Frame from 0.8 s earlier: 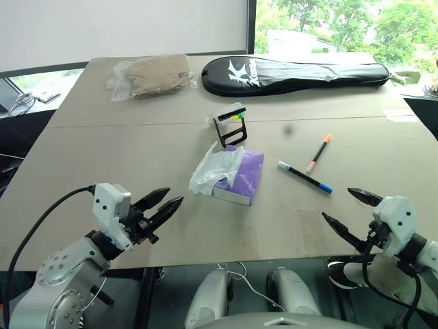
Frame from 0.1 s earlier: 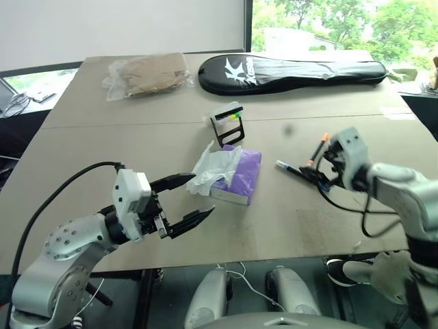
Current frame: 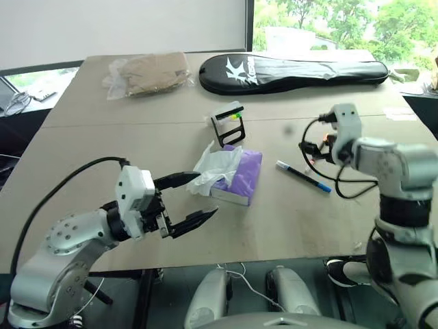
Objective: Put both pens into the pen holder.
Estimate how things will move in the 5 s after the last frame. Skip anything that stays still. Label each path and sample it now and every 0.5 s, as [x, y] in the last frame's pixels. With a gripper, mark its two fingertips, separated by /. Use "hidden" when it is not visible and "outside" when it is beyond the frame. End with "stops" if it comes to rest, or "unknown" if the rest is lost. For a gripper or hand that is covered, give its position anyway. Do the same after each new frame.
orange-capped pen: [318, 153] [317, 153] [283, 146] [256, 142] [240, 107] [234, 100] [234, 115] [226, 119] [222, 120] stops
purple tissue pack: [237, 175] [237, 175] [237, 175] [237, 175] [237, 175] [237, 175] [237, 175] [237, 175] [237, 175] [241, 173] [203, 172]
left gripper: [201, 173]/[218, 208] [209, 143]/[231, 170] [243, 123]/[254, 134] [260, 121]/[263, 124] [247, 89]/[250, 92] [246, 89]/[248, 91] [247, 108]/[249, 111] [235, 119]/[245, 132] [204, 156]/[220, 166] [224, 166]/[228, 169] [212, 162]/[220, 168]
right gripper: [326, 138]/[299, 145] [318, 148]/[308, 151] [283, 150]/[281, 153] [259, 150]/[257, 154] [281, 148]/[268, 167] [300, 144]/[279, 174] [305, 139]/[282, 172] [309, 138]/[285, 171] [309, 141]/[284, 173] [310, 146]/[285, 178] [310, 159]/[294, 179]

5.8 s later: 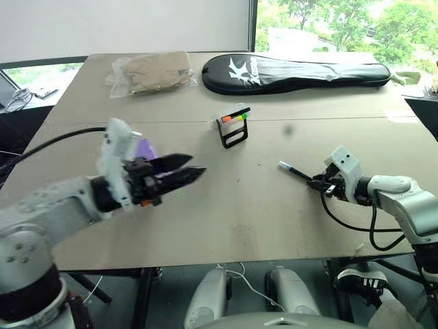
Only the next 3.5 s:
blue and black pen: [305, 177] [285, 161] [257, 140] [230, 97] hidden hidden hidden [223, 123]
left gripper: [193, 157]/[207, 168] [215, 143]/[225, 153] [229, 123]/[235, 129] [240, 83]/[243, 86] [242, 91]/[248, 95] [244, 99]/[252, 104] [228, 104]/[241, 114] [196, 118]/[211, 129]
right gripper: [310, 179]/[307, 182] [305, 166]/[295, 177] [297, 149]/[280, 170] [301, 127]/[279, 155] [302, 130]/[279, 157] [303, 132]/[280, 158] [310, 140]/[286, 166] [325, 159]/[301, 182]

